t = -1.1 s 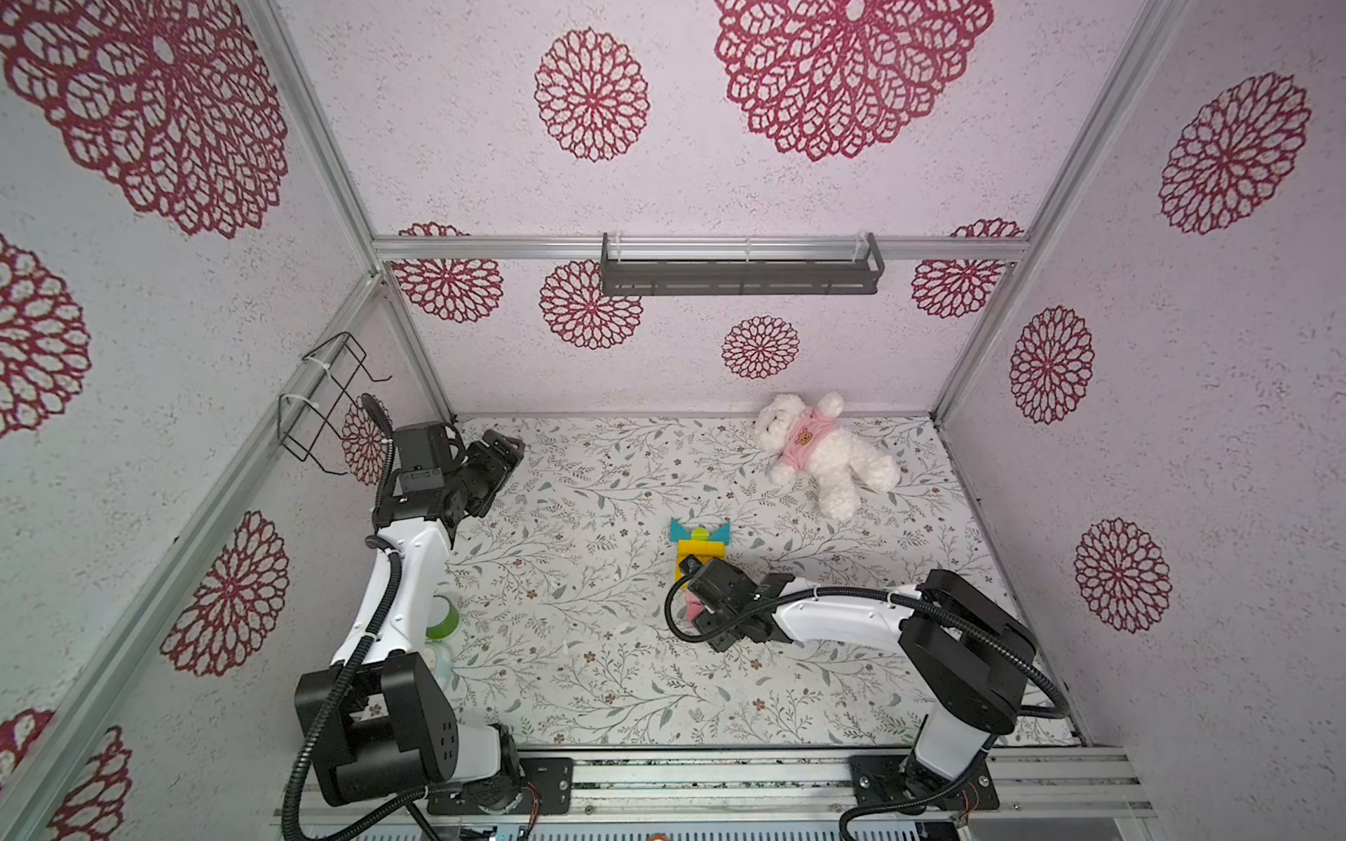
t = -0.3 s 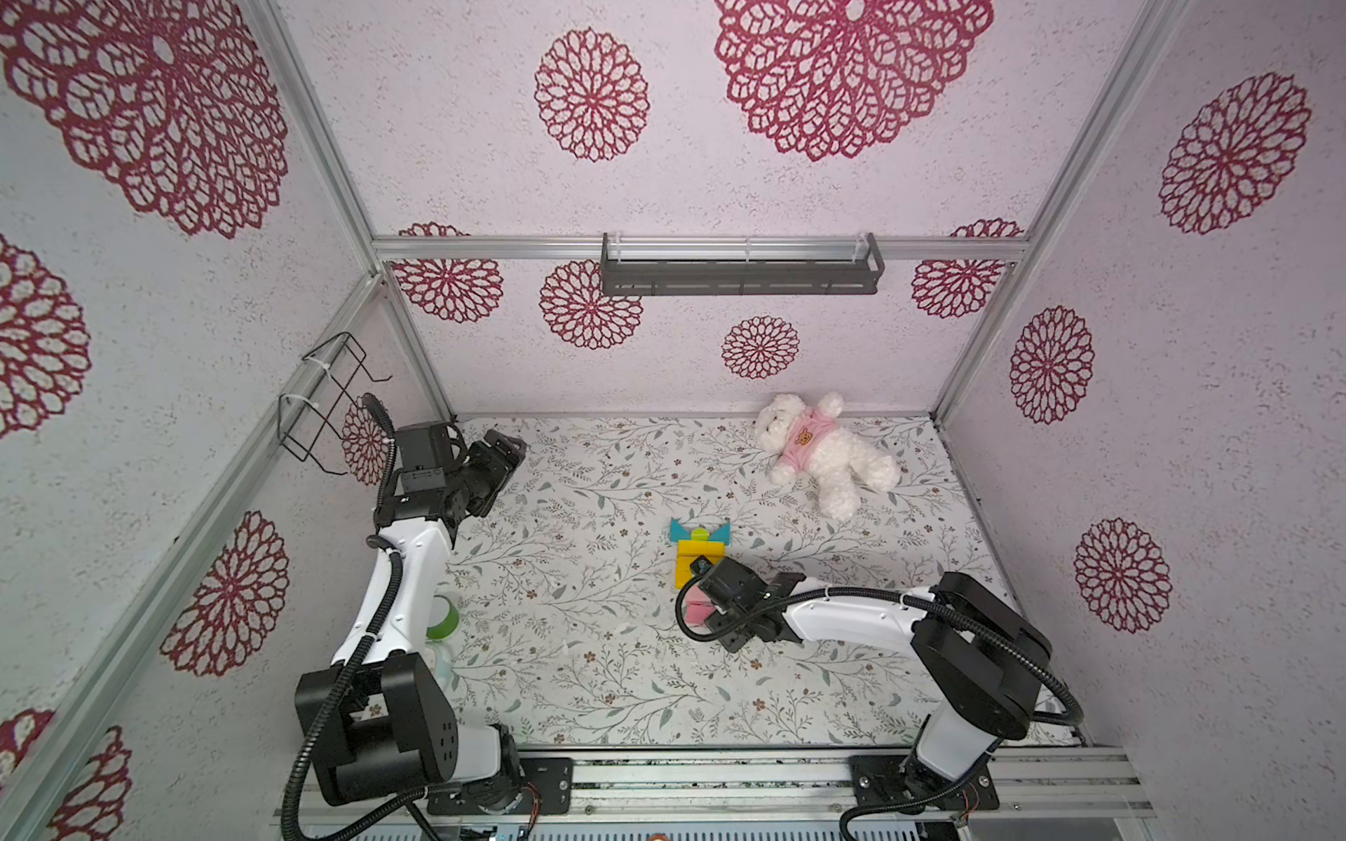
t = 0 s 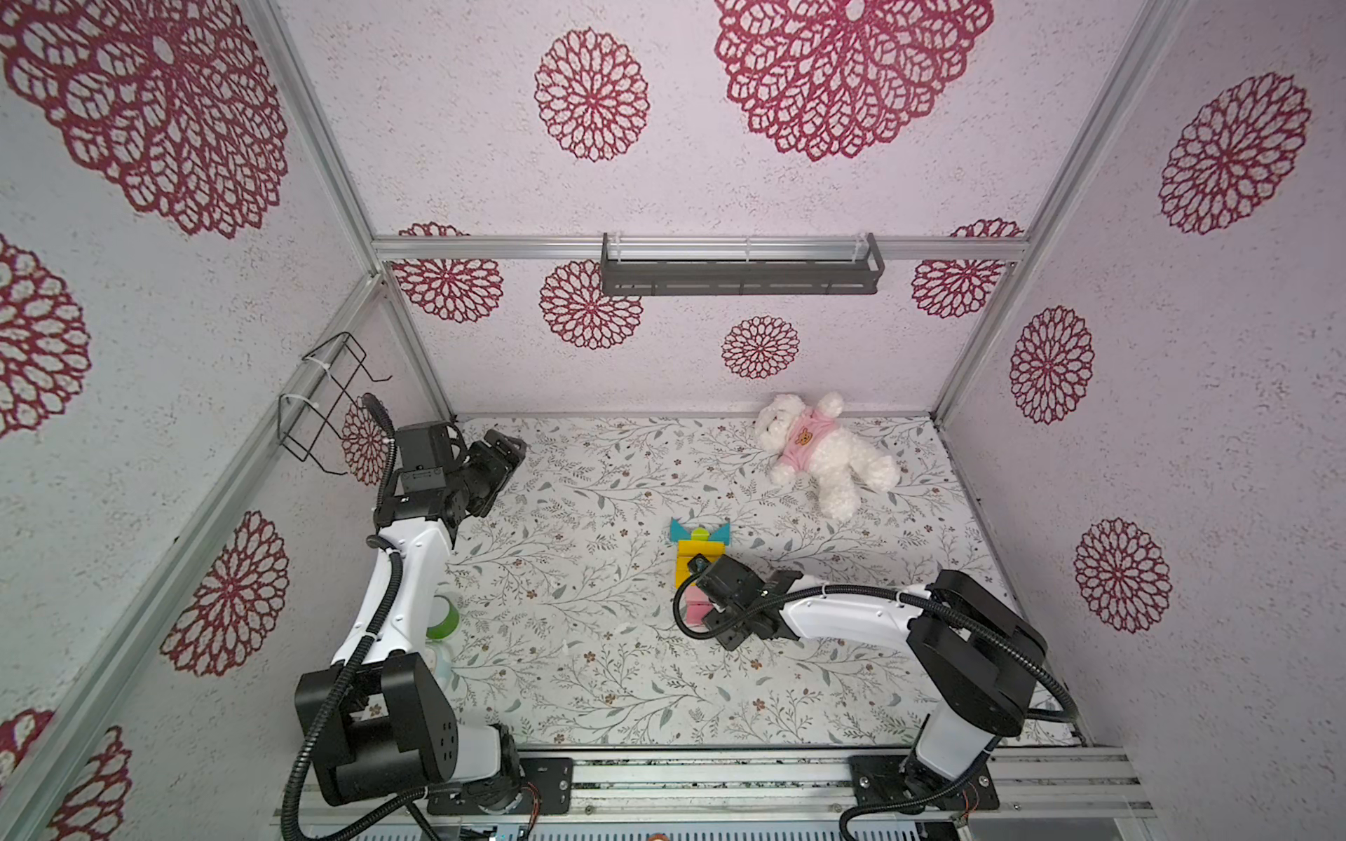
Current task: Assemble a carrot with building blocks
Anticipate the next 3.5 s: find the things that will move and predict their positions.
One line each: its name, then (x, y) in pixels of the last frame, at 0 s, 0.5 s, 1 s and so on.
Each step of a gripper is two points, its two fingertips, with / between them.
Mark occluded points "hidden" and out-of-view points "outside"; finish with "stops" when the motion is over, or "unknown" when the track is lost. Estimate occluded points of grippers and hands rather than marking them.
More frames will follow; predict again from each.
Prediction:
robot's left gripper: (500, 481)/(524, 443) (500, 482)/(524, 444) (500, 481)/(524, 443) (500, 481)/(525, 444) (510, 438)/(571, 419) (487, 543)/(542, 537) (448, 544)/(501, 525) (459, 523)/(512, 509)
robot's right gripper: (715, 623)/(738, 603) (710, 620)/(736, 597) (700, 618)/(729, 593) (703, 617)/(733, 591) (741, 522)/(799, 500) (845, 507)/(907, 503) (860, 549)/(916, 550) (875, 526)/(930, 533)

